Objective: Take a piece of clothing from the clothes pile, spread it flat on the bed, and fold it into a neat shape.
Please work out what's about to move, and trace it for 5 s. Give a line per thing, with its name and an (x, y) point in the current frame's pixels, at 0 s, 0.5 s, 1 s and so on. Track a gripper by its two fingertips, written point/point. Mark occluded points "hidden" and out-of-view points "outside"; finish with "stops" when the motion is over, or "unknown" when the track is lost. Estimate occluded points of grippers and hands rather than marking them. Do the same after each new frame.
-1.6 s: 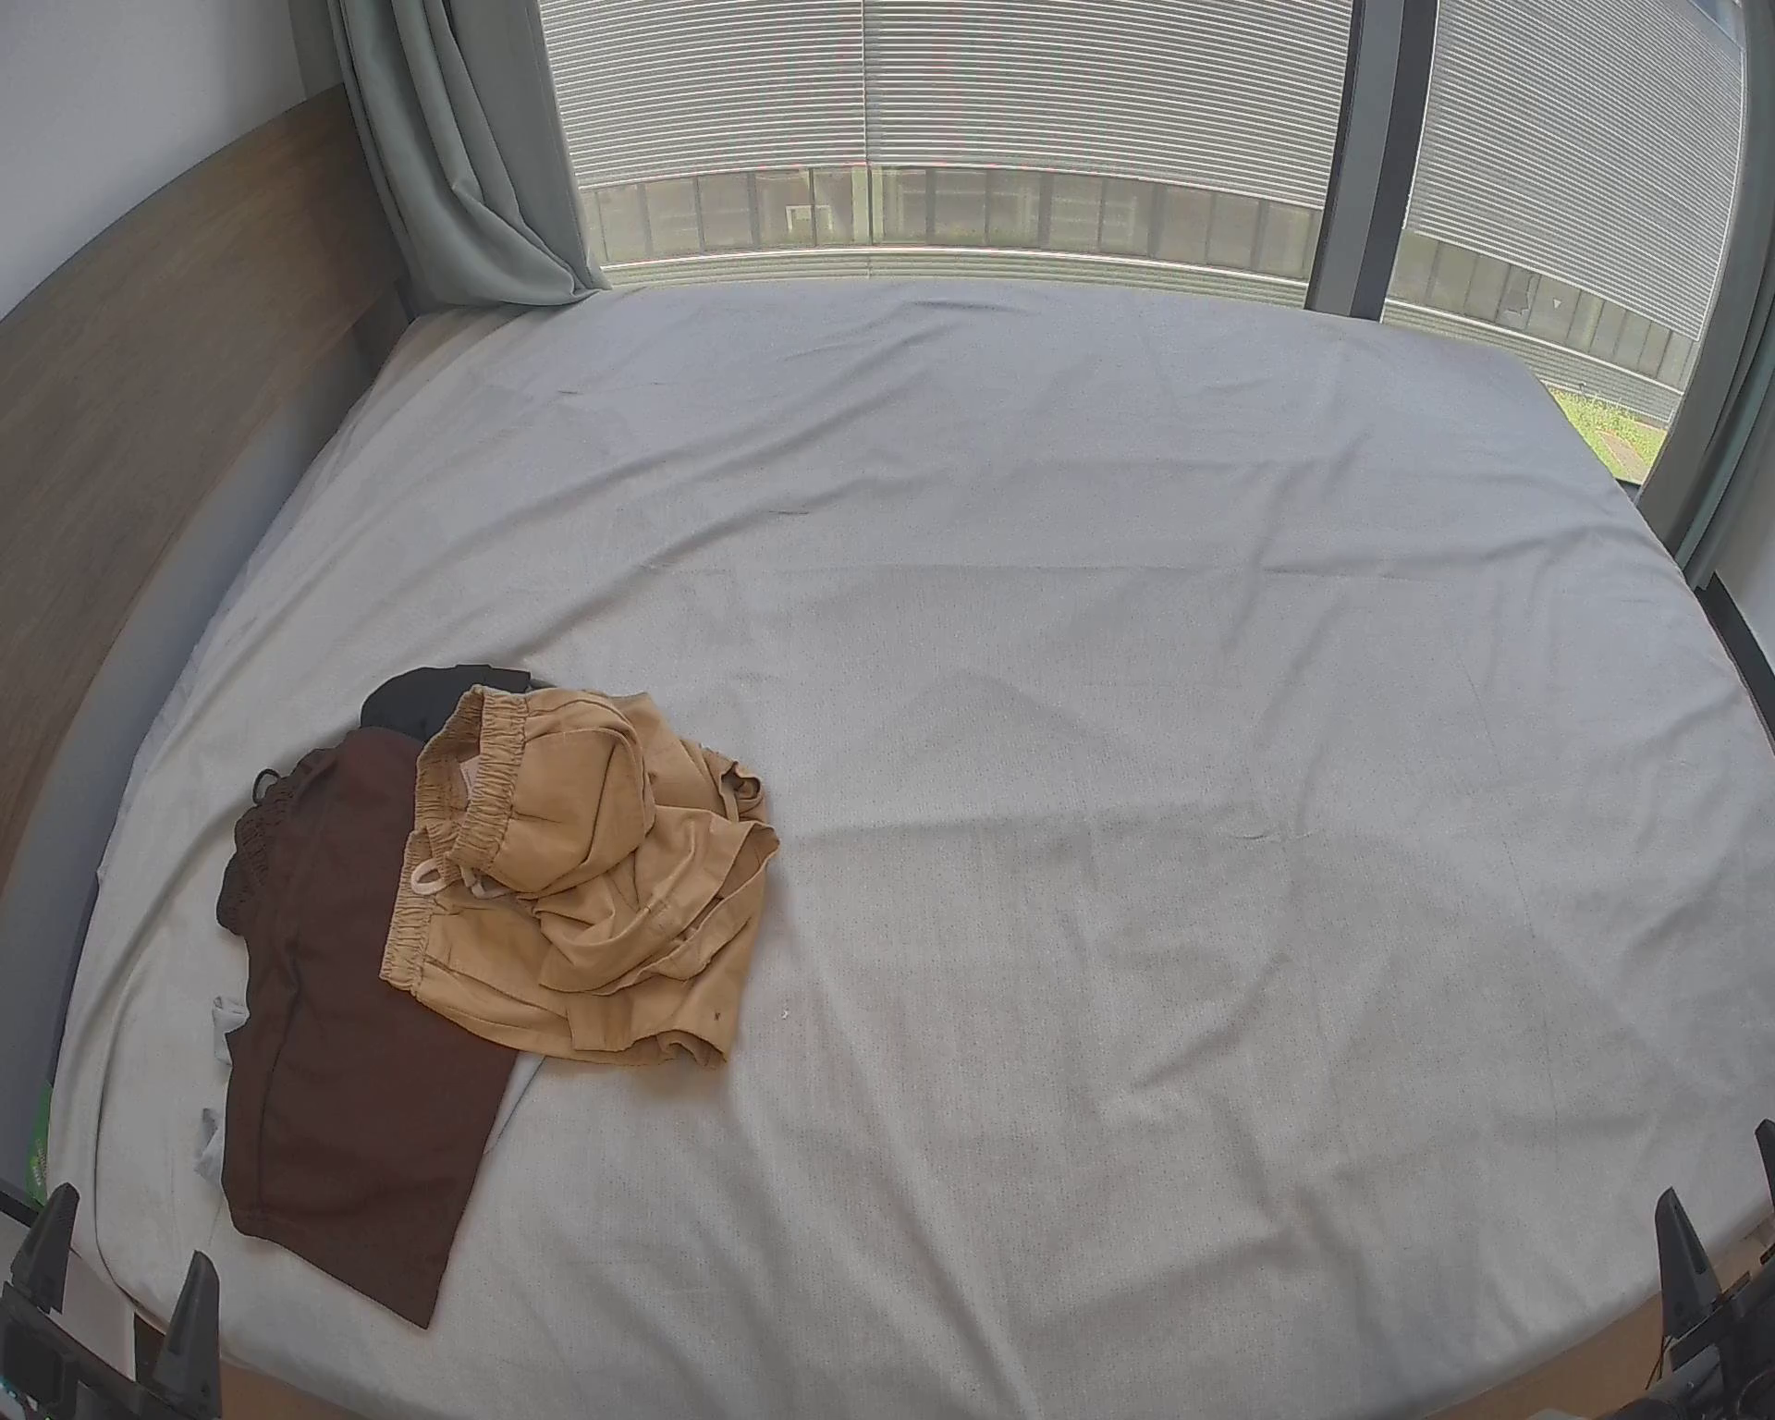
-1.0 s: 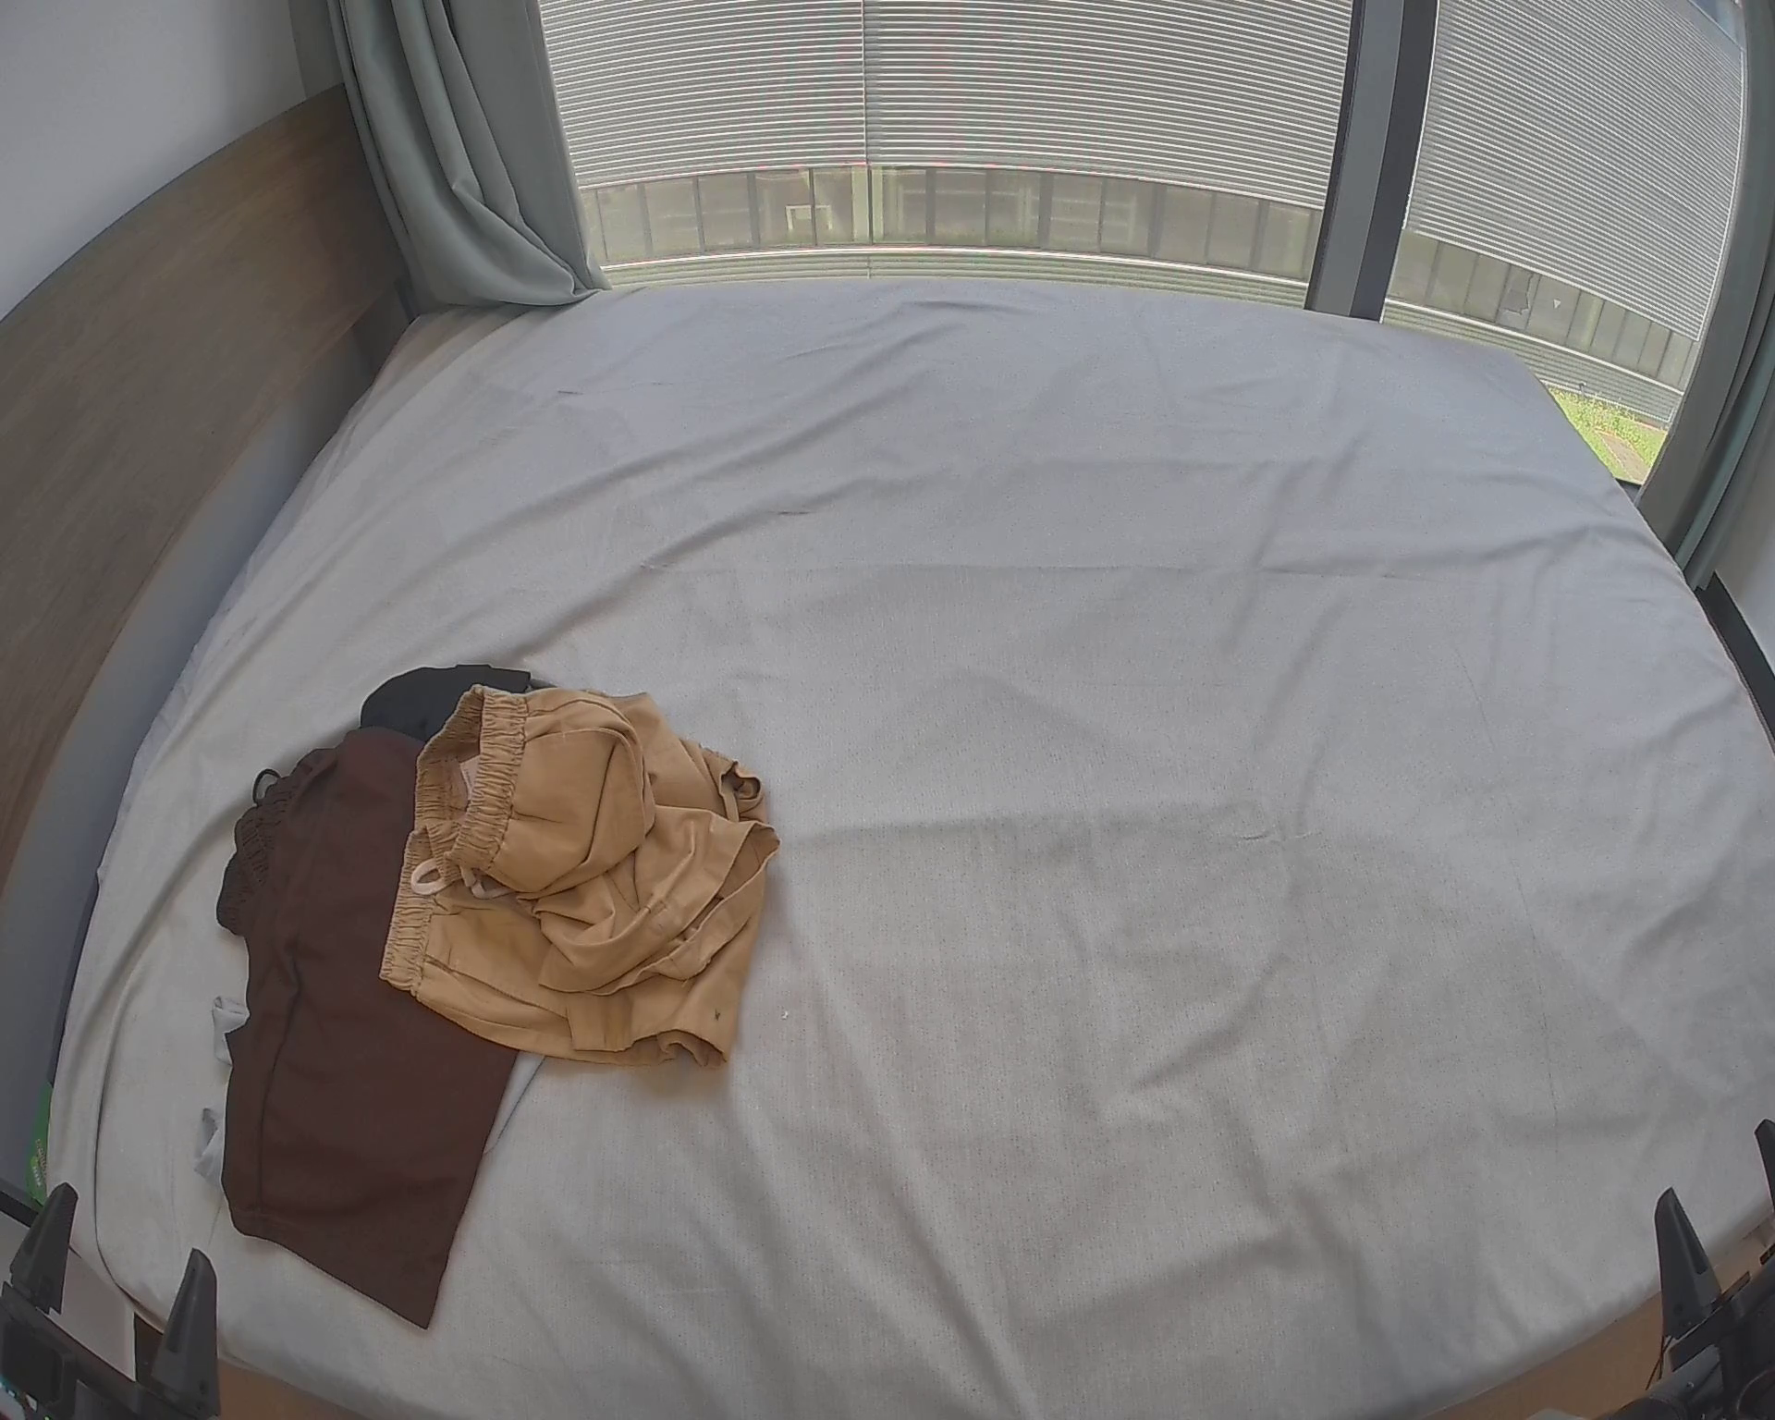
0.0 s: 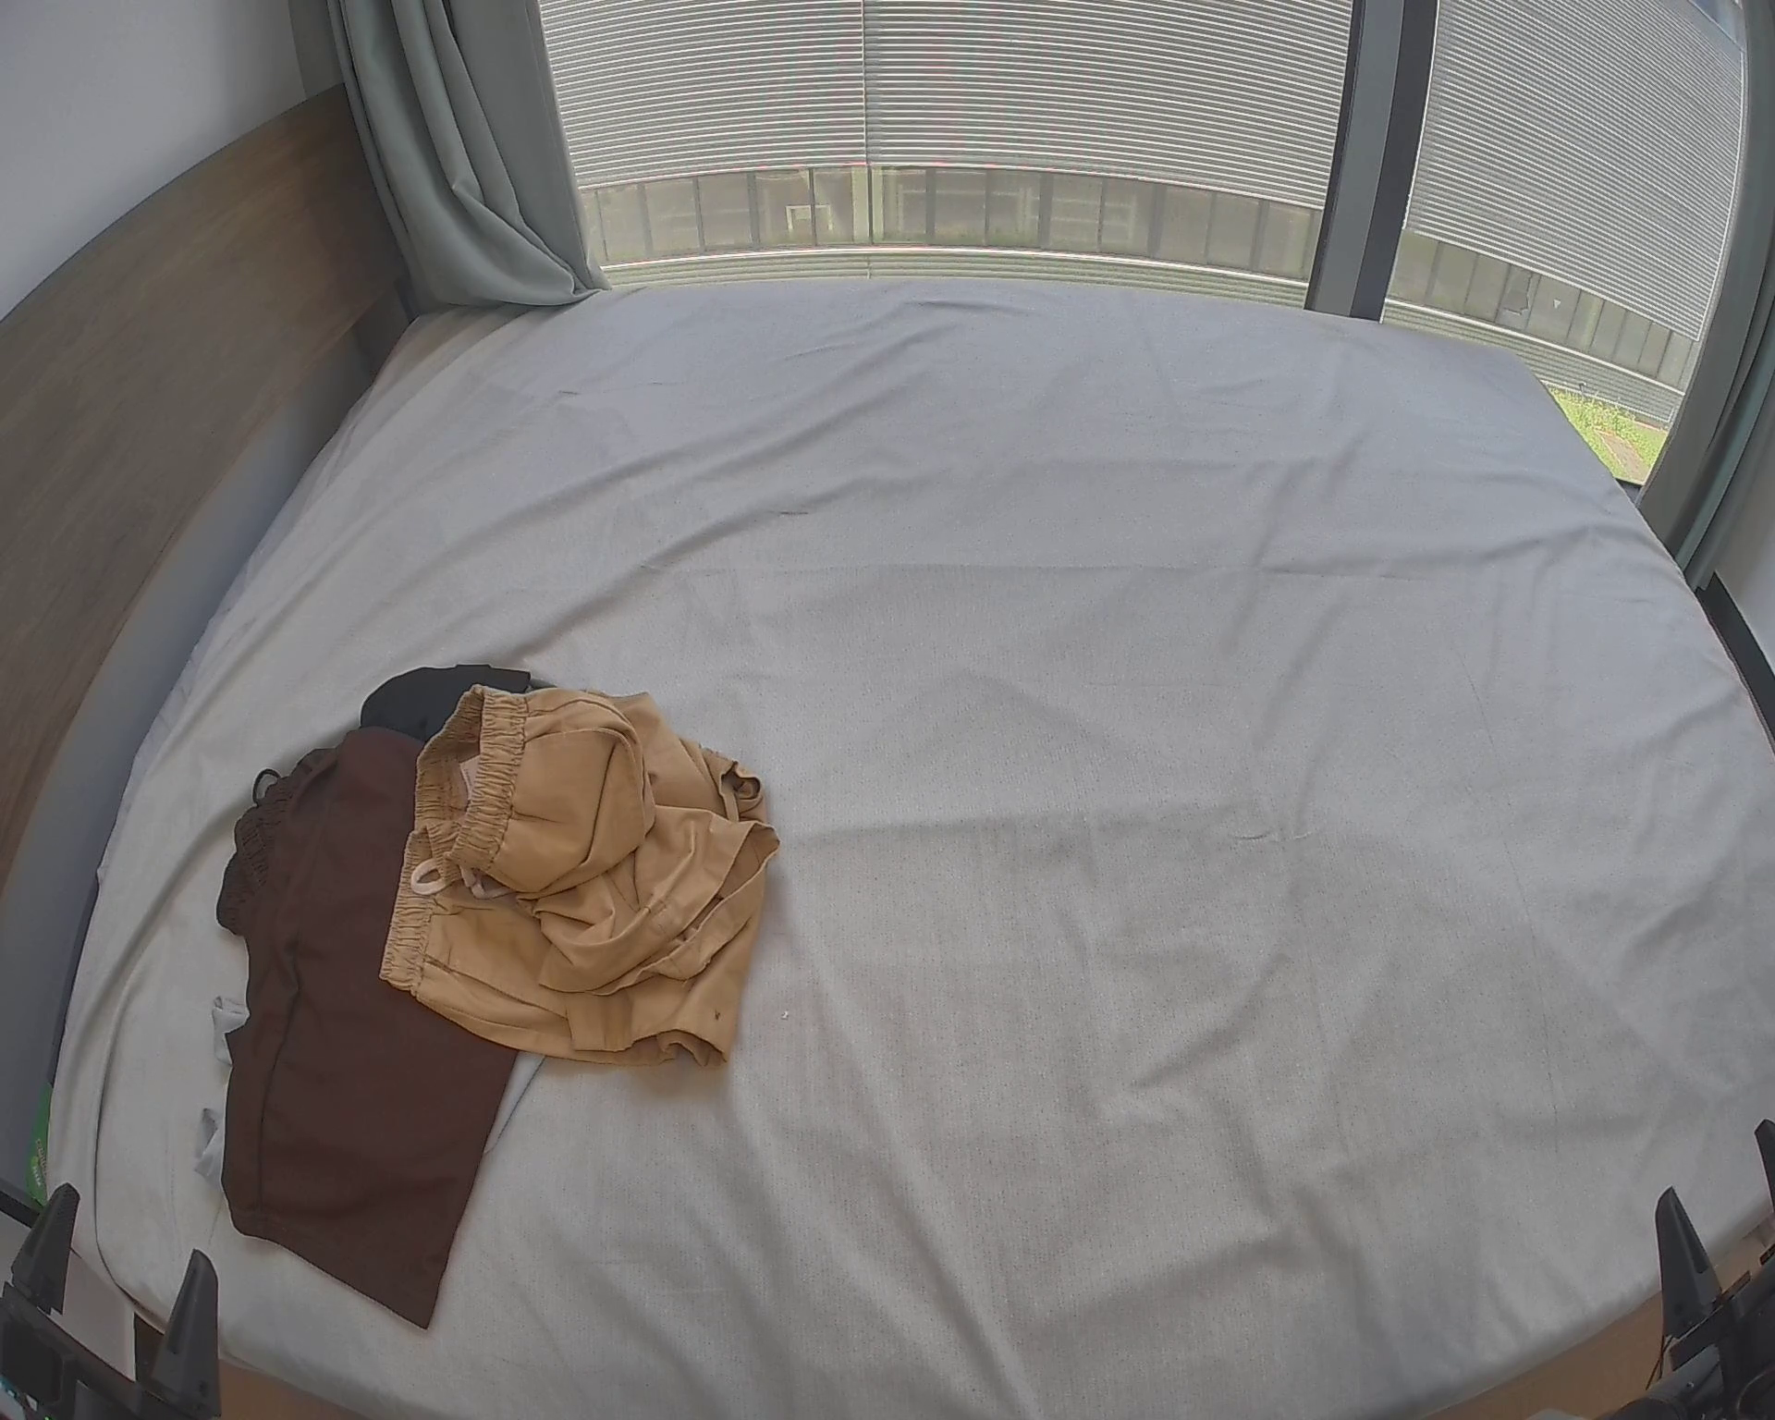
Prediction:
robot's left gripper: (77, 1190)/(201, 1256) (77, 1189)/(202, 1256) (32, 1146)/(148, 1222) (30, 1077)/(130, 1162) (65, 1012)/(145, 1070) (90, 955)/(169, 990) (125, 902)/(206, 925) (184, 871)/(257, 886) (214, 821)/(282, 815) (262, 783)/(333, 765) (321, 793)/(394, 769)

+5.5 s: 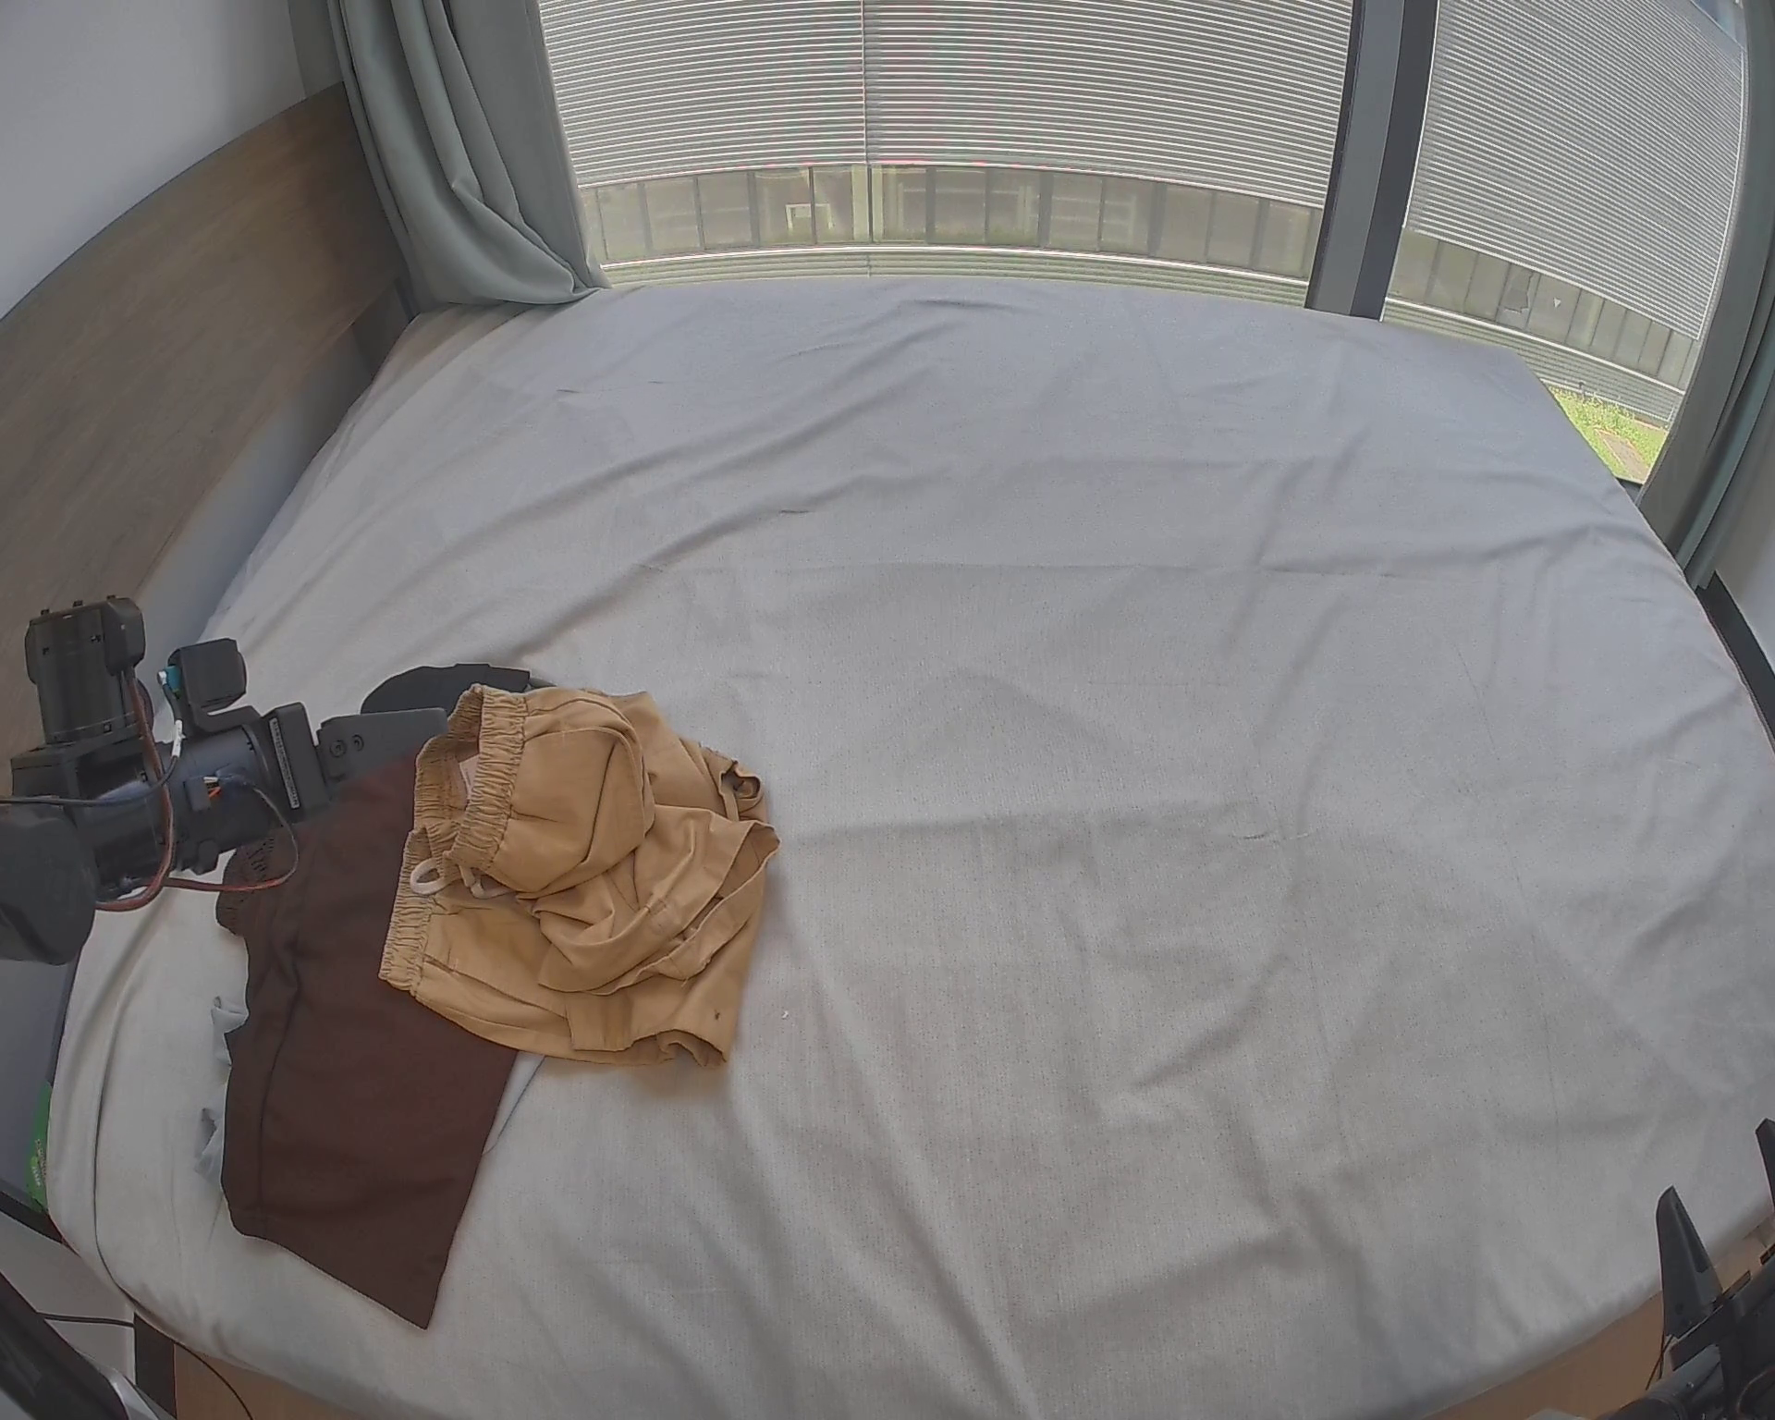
robot's left gripper: (369, 753)/(444, 726) (423, 742)/(503, 715) (461, 735)/(543, 712) (489, 738)/(566, 702) (524, 746)/(600, 708) (530, 750)/(605, 710) (568, 742)/(573, 739) (550, 789)/(554, 785) (527, 799)/(530, 796) (506, 830)/(509, 828) (494, 861)/(498, 861)

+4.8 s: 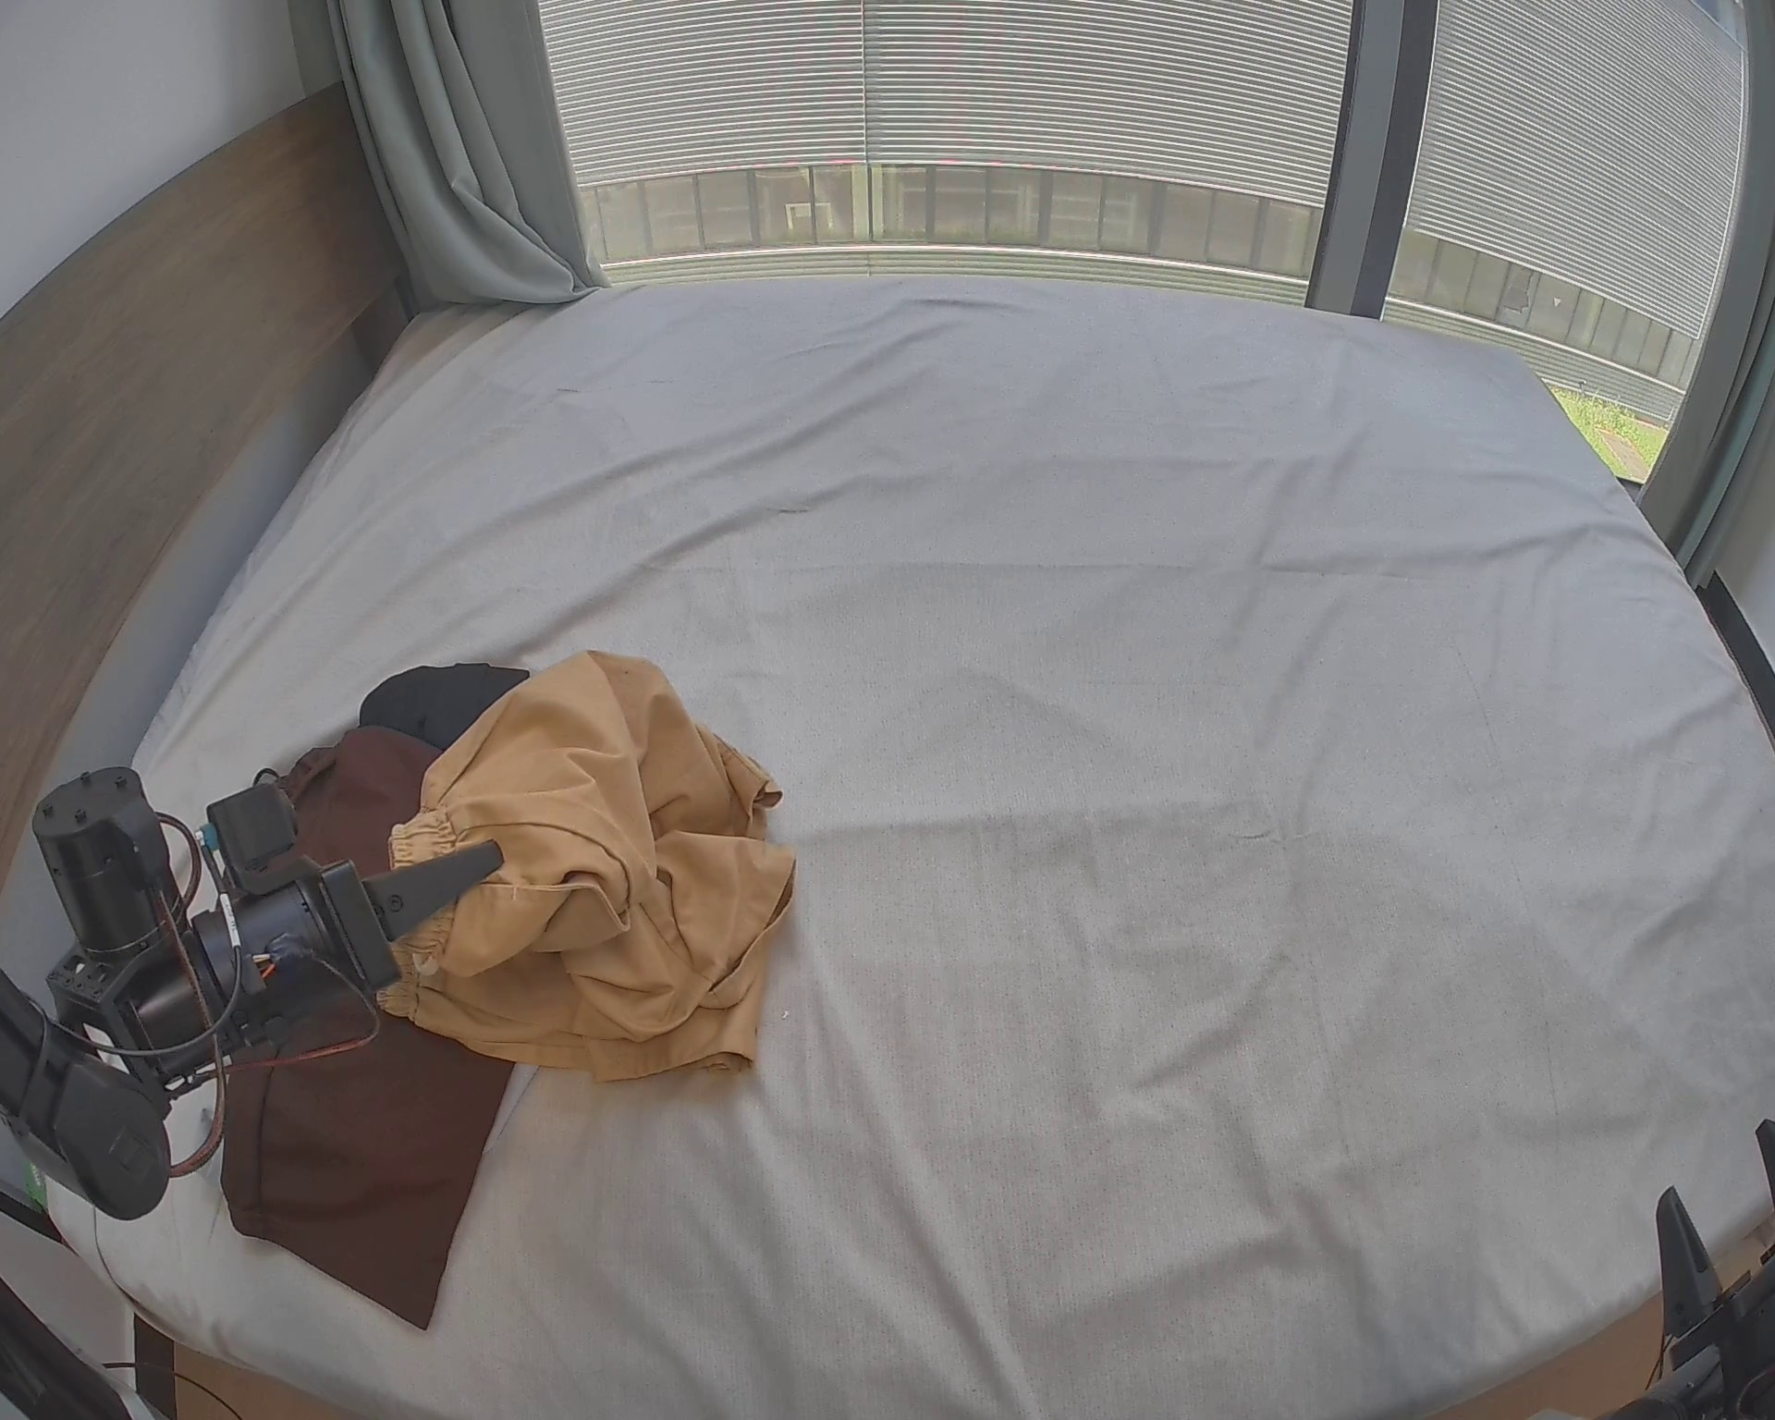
tan drawstring shorts: (591, 879) (591, 882) (596, 882) (613, 874) (671, 840) (760, 854) (852, 885) (945, 917) (1044, 952) (1185, 942) (1304, 809)
robot's left gripper: (494, 859)/(497, 858) (500, 866)/(503, 866) (542, 843)/(547, 842) (599, 718)/(603, 713) (681, 606)/(685, 598) (787, 612)/(792, 602) (920, 571)/(925, 559) (1118, 645)/(1125, 634) (1274, 676)/(1280, 664) (1432, 569)/(1438, 555) (1443, 171)/(1442, 152)

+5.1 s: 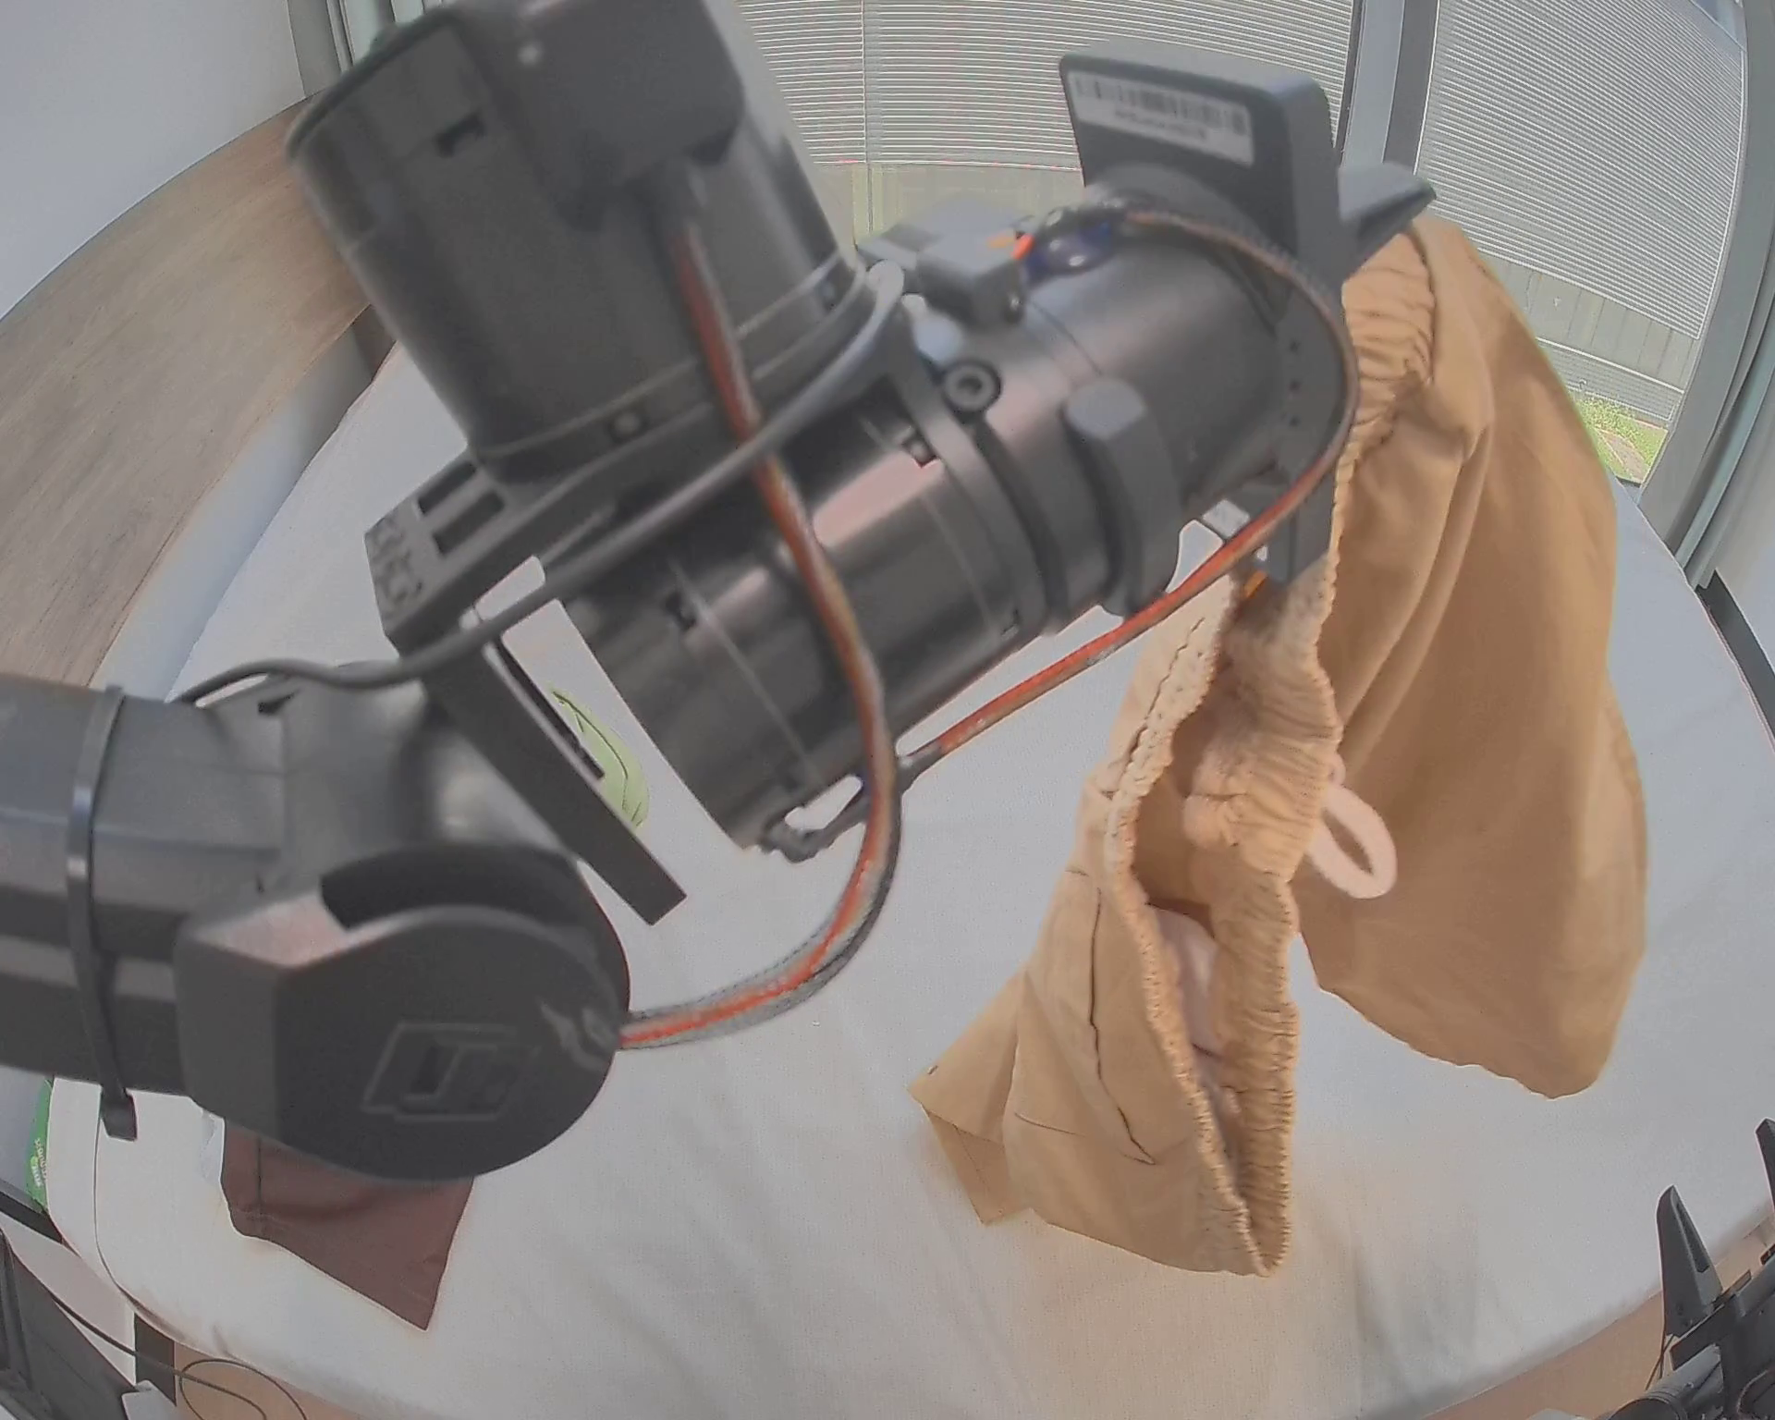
tan drawstring shorts: (1326, 777) (1112, 901) (1003, 963) (982, 974) (974, 980) (966, 985) (958, 985) (946, 976) stops
robot's left gripper: (1409, 228)/(1409, 209) (1167, 633)/(1172, 622) (968, 722)/(972, 714) (880, 795)/(883, 789) (795, 844)/(799, 838) (741, 884)/(747, 881) (712, 873)/(718, 870) (701, 820)/(706, 816) (683, 795)/(688, 791) (676, 790)/(681, 786) (669, 792)/(674, 789)
robot's right gripper: (1671, 1189)/(1763, 1124) (1671, 1189)/(1763, 1124) (1671, 1189)/(1763, 1124) (1671, 1189)/(1763, 1124) (1671, 1189)/(1763, 1124) (1670, 1190)/(1763, 1124) (1668, 1192)/(1763, 1123) (1668, 1192)/(1762, 1124) (1770, 1078)/outside (1719, 985)/outside (1603, 954)/(1676, 908)

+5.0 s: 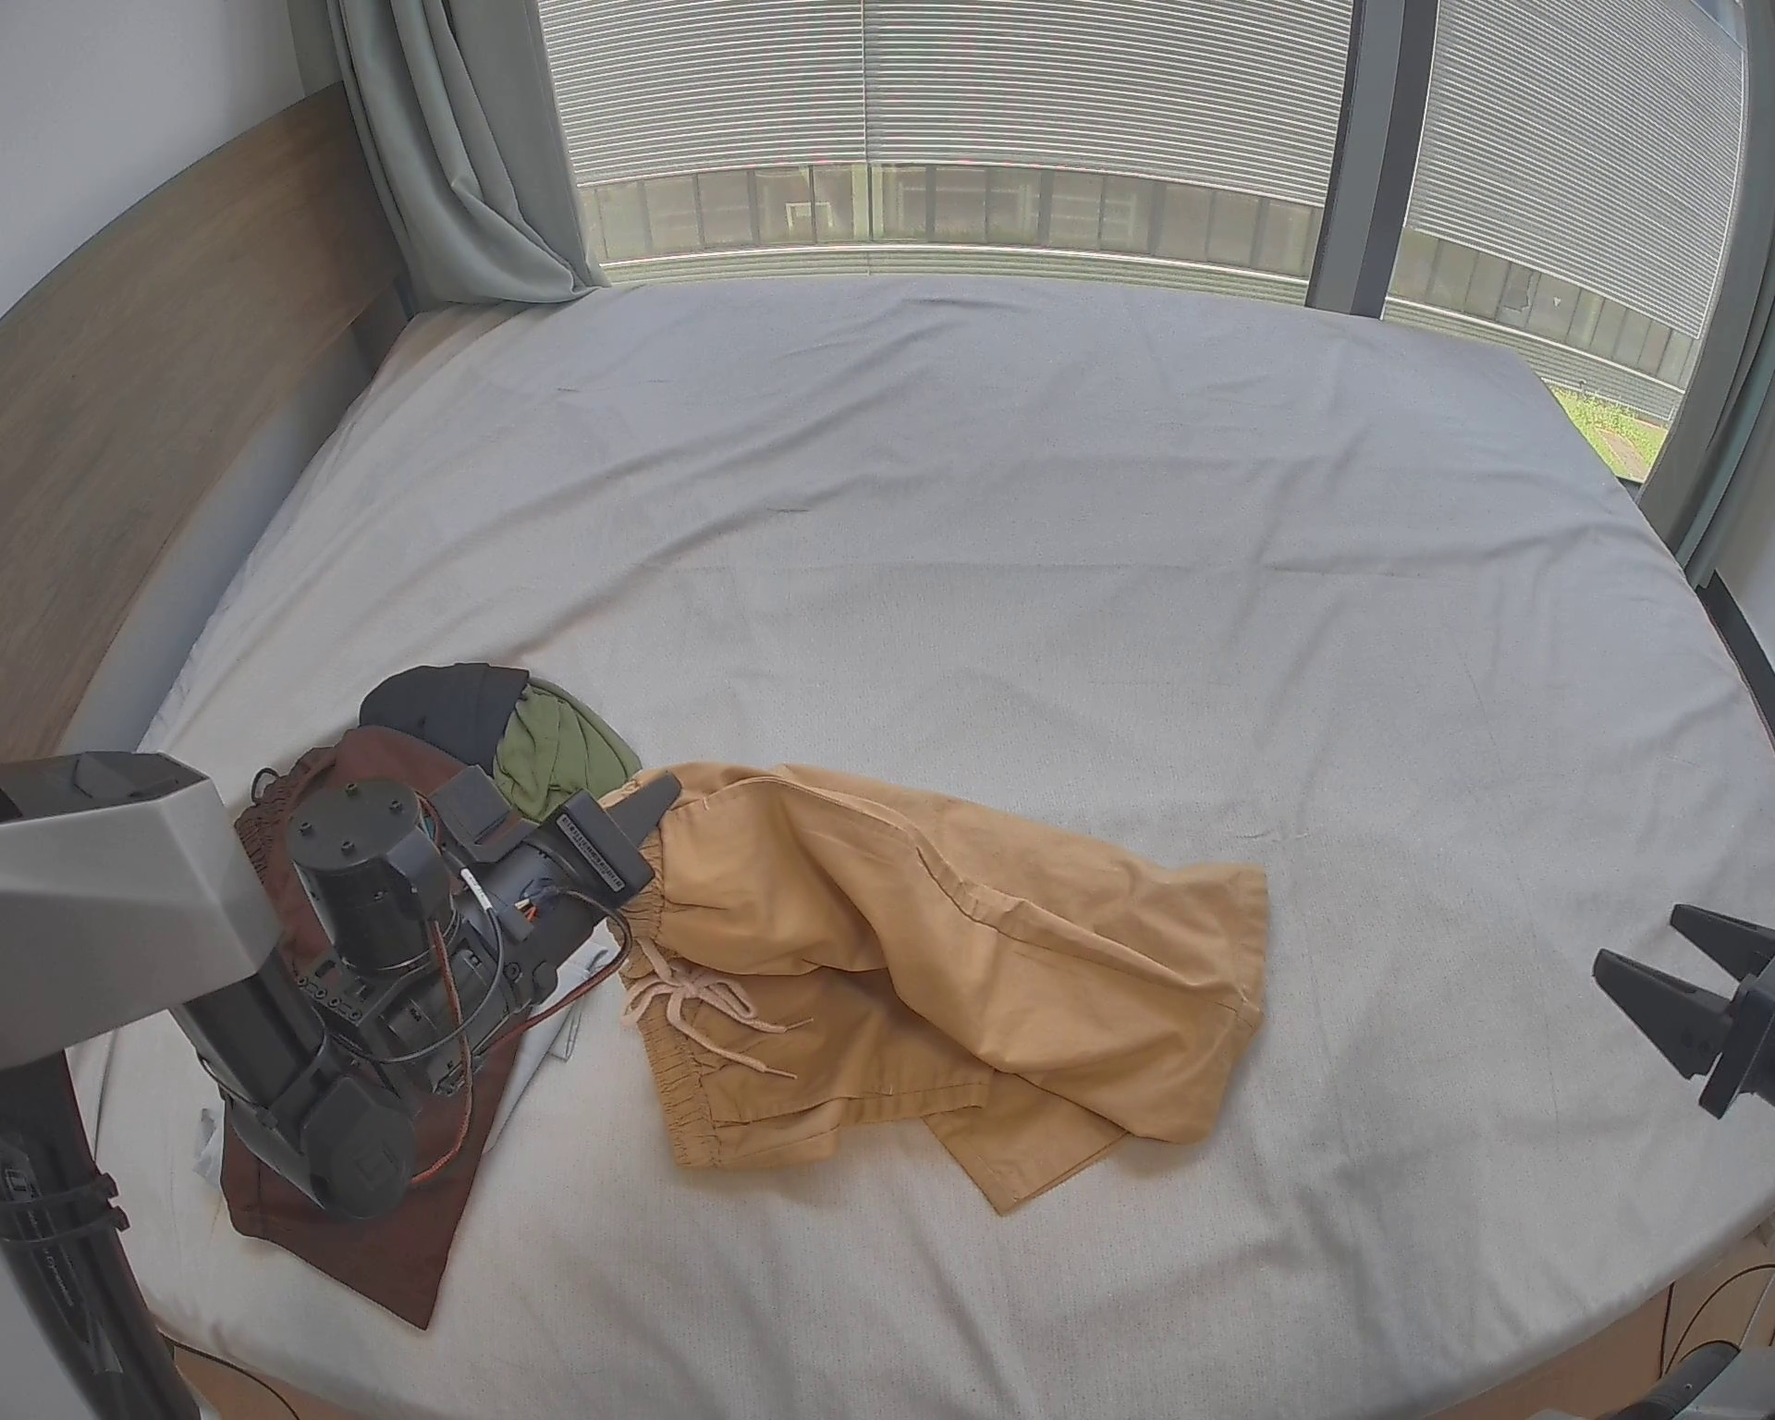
robot's left gripper: (669, 792)/(674, 789) (659, 796)/(664, 792) (655, 797)/(660, 793) (649, 790)/(654, 786) (621, 780)/(625, 776) (613, 792)/(618, 788) stops
robot's right gripper: (1603, 954)/(1676, 908) (1523, 930)/(1597, 890) (1437, 905)/(1516, 866) (1359, 953)/(1429, 926) (1310, 1004)/(1379, 979) (1267, 1021)/(1336, 999) (1235, 1041)/(1306, 1024) (1210, 1018)/(1279, 1012) (1193, 1011)/(1263, 1013) (1171, 1021)/(1243, 1022) (1147, 1012)/(1217, 1015)

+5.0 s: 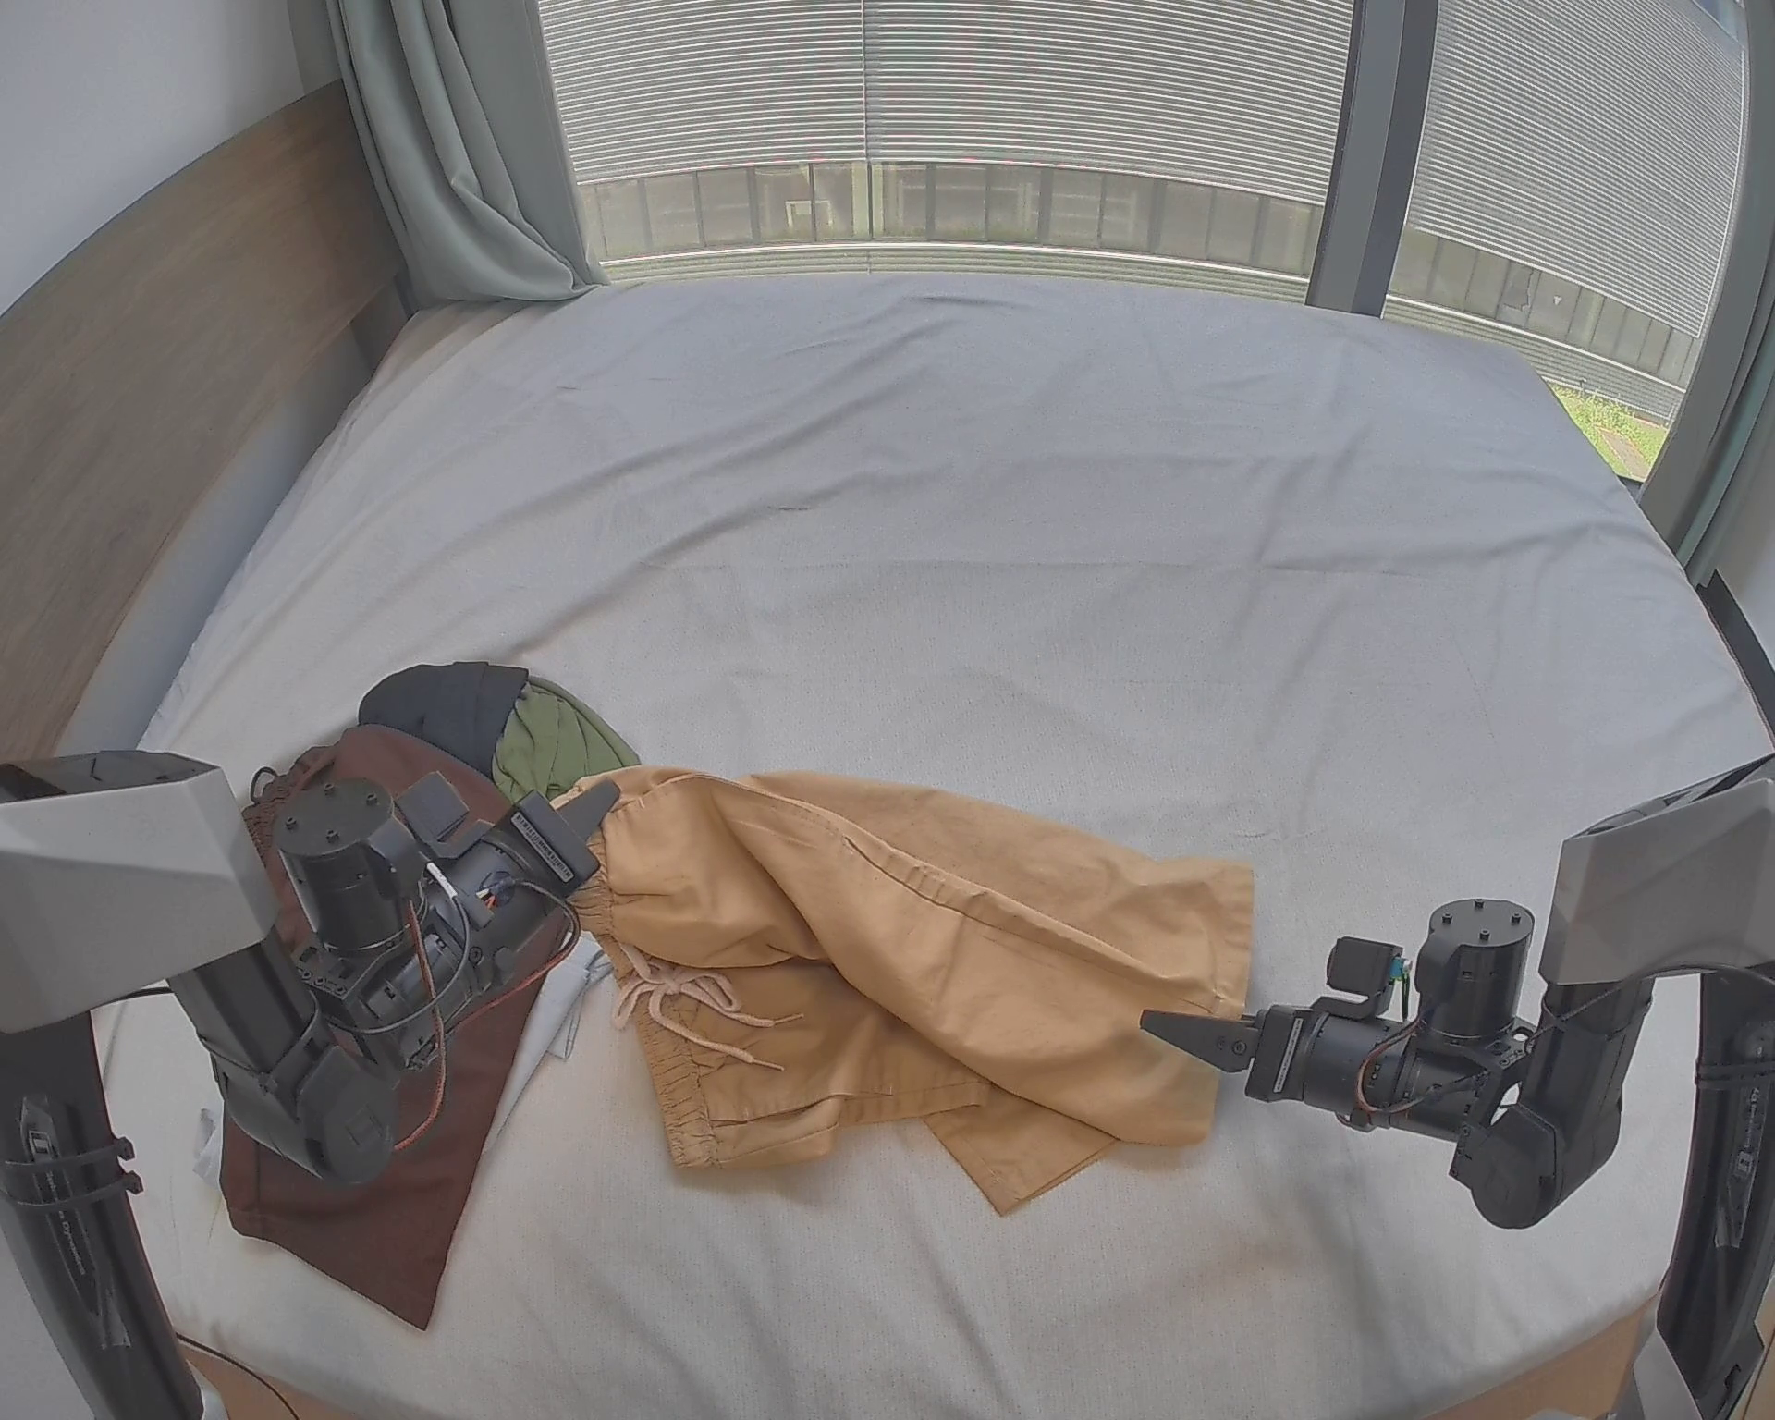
robot's right gripper: (1147, 1012)/(1217, 1015) (1162, 1001)/(1231, 1000) (1144, 999)/(1211, 992) (1112, 984)/(1178, 988) (1115, 982)/(1167, 986) (1140, 976)/(1143, 976) (1141, 960)/(1146, 961) (1104, 955)/(1171, 962) (1139, 949)/(1143, 949) (1150, 910)/(1153, 910) (1136, 896)/(1140, 896)

